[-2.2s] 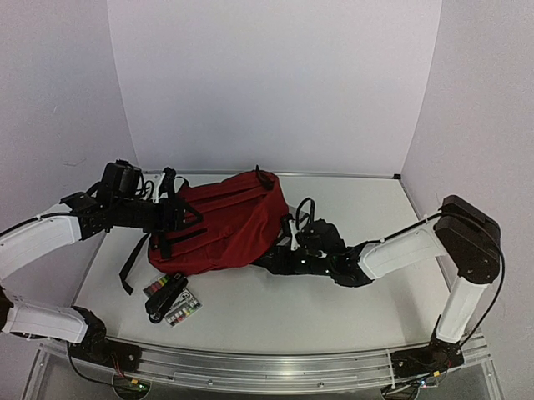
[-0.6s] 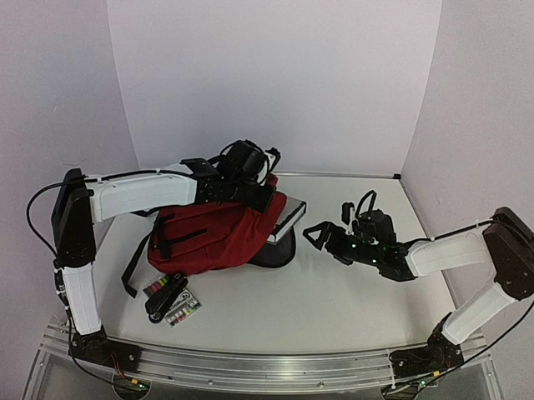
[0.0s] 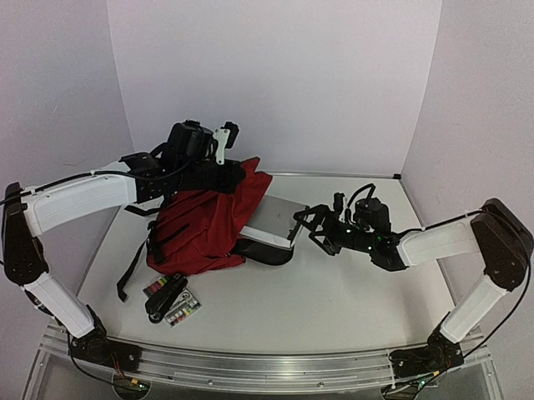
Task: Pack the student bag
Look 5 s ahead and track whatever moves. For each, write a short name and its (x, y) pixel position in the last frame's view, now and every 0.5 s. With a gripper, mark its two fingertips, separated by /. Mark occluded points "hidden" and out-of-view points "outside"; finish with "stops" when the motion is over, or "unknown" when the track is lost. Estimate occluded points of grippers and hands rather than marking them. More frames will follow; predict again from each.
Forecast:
large grey book: (258, 218) (256, 221) (260, 219) (264, 218) (264, 222) (256, 218) (251, 216) (246, 217) (242, 217) (239, 217) (236, 216)
robot's left gripper: (243, 175)/(244, 175) (238, 176)/(238, 176) (227, 170)/(228, 170) (215, 161)/(215, 161) (225, 157)/(225, 157) (226, 153)/(226, 153) (233, 153)/(233, 153) (242, 163)/(242, 163) (228, 164)/(228, 164) (221, 162)/(222, 162) (220, 161)/(221, 161)
robot's right gripper: (296, 216)/(310, 235) (278, 218)/(289, 235) (278, 216)/(279, 220) (297, 211)/(299, 216) (294, 217)/(296, 223) (287, 215)/(289, 222) (251, 210)/(253, 215) (259, 208)/(272, 223) (278, 208)/(297, 215) (235, 244)/(243, 244) (223, 242)/(228, 242)

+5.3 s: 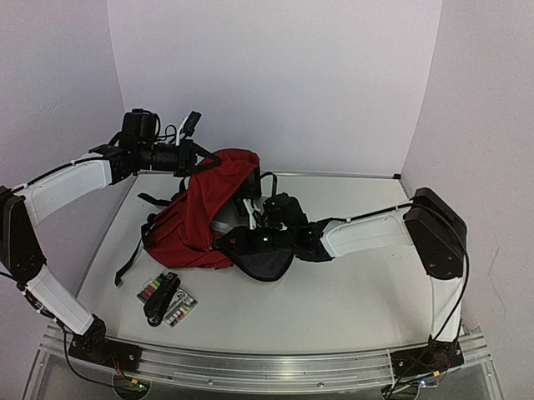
robot's left gripper: (220, 162)/(220, 161) (218, 161)/(218, 160) (218, 161)/(218, 160) (217, 160)/(217, 160) (217, 161)/(217, 160) (216, 161)/(217, 161) (201, 186)/(216, 177) (141, 241)/(162, 220) (150, 259)/(160, 239) (157, 248)/(158, 247) (139, 231)/(140, 230)
robot's right gripper: (219, 244)/(224, 243) (216, 246)/(222, 245) (212, 243)/(216, 243) (218, 249)/(221, 249) (211, 244)/(215, 243) (216, 247)/(216, 247) (231, 245)/(232, 245) (233, 243)/(233, 243) (233, 242)/(233, 242) (245, 240)/(245, 240) (276, 219)/(277, 219)

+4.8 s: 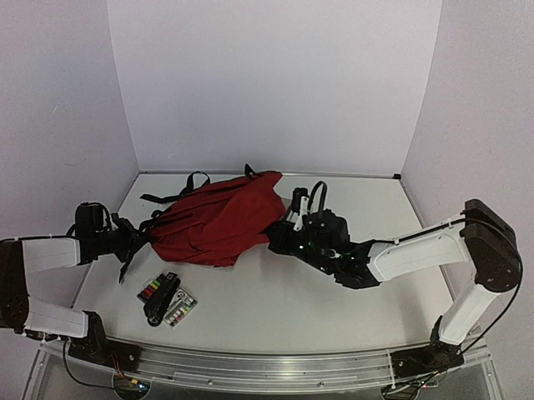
red backpack: (219, 219) (212, 214) (210, 214) (210, 215) (210, 215) (210, 215) (210, 215) (209, 215) (212, 211) (249, 177) (255, 194)
large grey book: (241, 212) (237, 208) (235, 208) (235, 208) (235, 208) (235, 208) (235, 207) (235, 206) (232, 205) hidden hidden
robot's left gripper: (147, 236)/(148, 235) (137, 215)/(137, 214) (155, 184)/(175, 178) (239, 223)/(260, 246) (240, 226)/(253, 240) (239, 224)/(251, 235) (248, 230)/(251, 233) (229, 225)/(230, 225) (204, 213)/(205, 213) (214, 129)/(215, 129) (188, 173)/(190, 172)
robot's right gripper: (267, 225)/(267, 225) (285, 218)/(286, 218) (280, 219)/(280, 219) (279, 218)/(280, 218) (278, 217)/(278, 217) (278, 217)/(278, 217) (279, 216)/(279, 216) (292, 210)/(292, 210) (293, 198)/(293, 198) (321, 107)/(321, 108) (304, 156)/(304, 156)

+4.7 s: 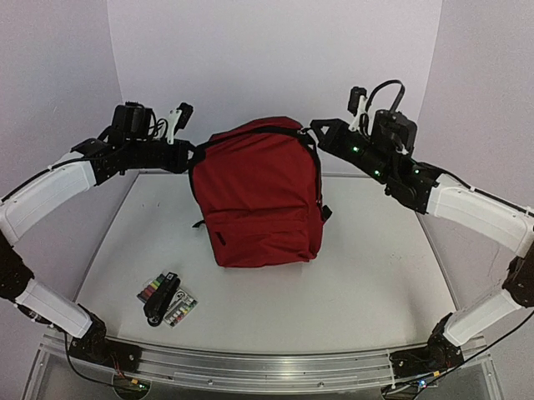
red backpack: (259, 193) (253, 194) (254, 195) (255, 189) (253, 185) (249, 186) (249, 188) (250, 207) (249, 222) (251, 206) (255, 193)
robot's left gripper: (202, 155)/(203, 155) (184, 158)/(193, 157) (237, 125)/(253, 143) (258, 149)/(262, 155) (254, 114)/(255, 114) (240, 121)/(241, 121) (215, 119)/(239, 126) (174, 162)/(200, 160) (187, 216)/(206, 213) (207, 189)/(207, 189) (205, 164)/(206, 160)
robot's right gripper: (315, 123)/(316, 124) (306, 153)/(306, 154) (301, 137)/(301, 137) (300, 138)/(300, 138) (314, 129)/(314, 129) (311, 193)/(311, 193) (299, 199)/(317, 206) (307, 203)/(330, 209) (292, 222)/(292, 222) (296, 198)/(296, 198) (298, 170)/(299, 170)

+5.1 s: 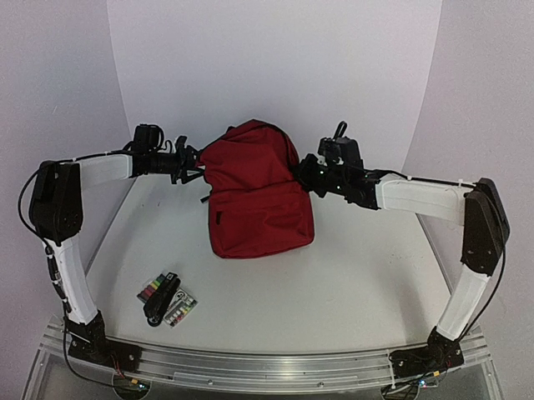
robot's left gripper: (205, 171)/(210, 160) (164, 167)/(183, 154) (209, 207)/(230, 204) (205, 205)/(229, 201) (192, 209)/(215, 205) (204, 206)/(221, 203) (217, 191)/(229, 191) (224, 191)/(225, 191) (222, 193)/(223, 193) (216, 197)/(217, 197) (207, 209)/(208, 209)
robot's right gripper: (292, 172)/(293, 173) (294, 170)/(295, 170) (289, 166)/(308, 178) (294, 185)/(316, 193) (246, 218)/(264, 220) (224, 218)/(239, 221) (227, 218)/(238, 221) (227, 216)/(240, 218) (226, 214)/(230, 214) (249, 211)/(250, 211) (308, 214)/(309, 215)

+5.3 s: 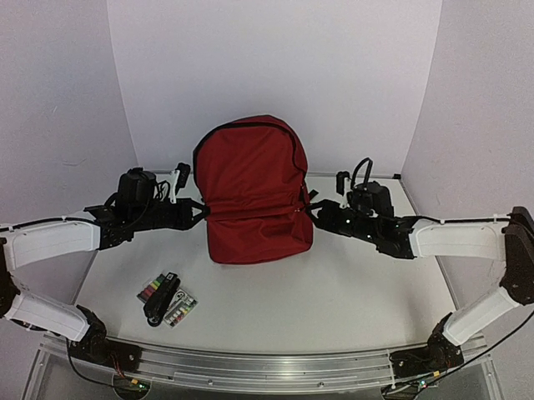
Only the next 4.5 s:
red backpack: (254, 191) (255, 191) (256, 192) (259, 197) (263, 201) (261, 196) (260, 191) stops
robot's left gripper: (207, 210)/(208, 211) (211, 214)/(211, 214) (213, 216)/(213, 216) (210, 220)/(211, 221) (229, 218)/(245, 238) (227, 205)/(253, 231) (210, 183)/(236, 199) (233, 178)/(253, 209) (240, 186)/(258, 214) (247, 181)/(261, 200)
robot's right gripper: (307, 210)/(318, 214) (277, 229)/(302, 226) (250, 241)/(274, 238) (260, 254)/(261, 253) (268, 270)/(269, 270) (270, 263)/(270, 263) (261, 230)/(261, 230) (259, 230)/(260, 230) (261, 233)/(261, 233) (263, 240)/(264, 240)

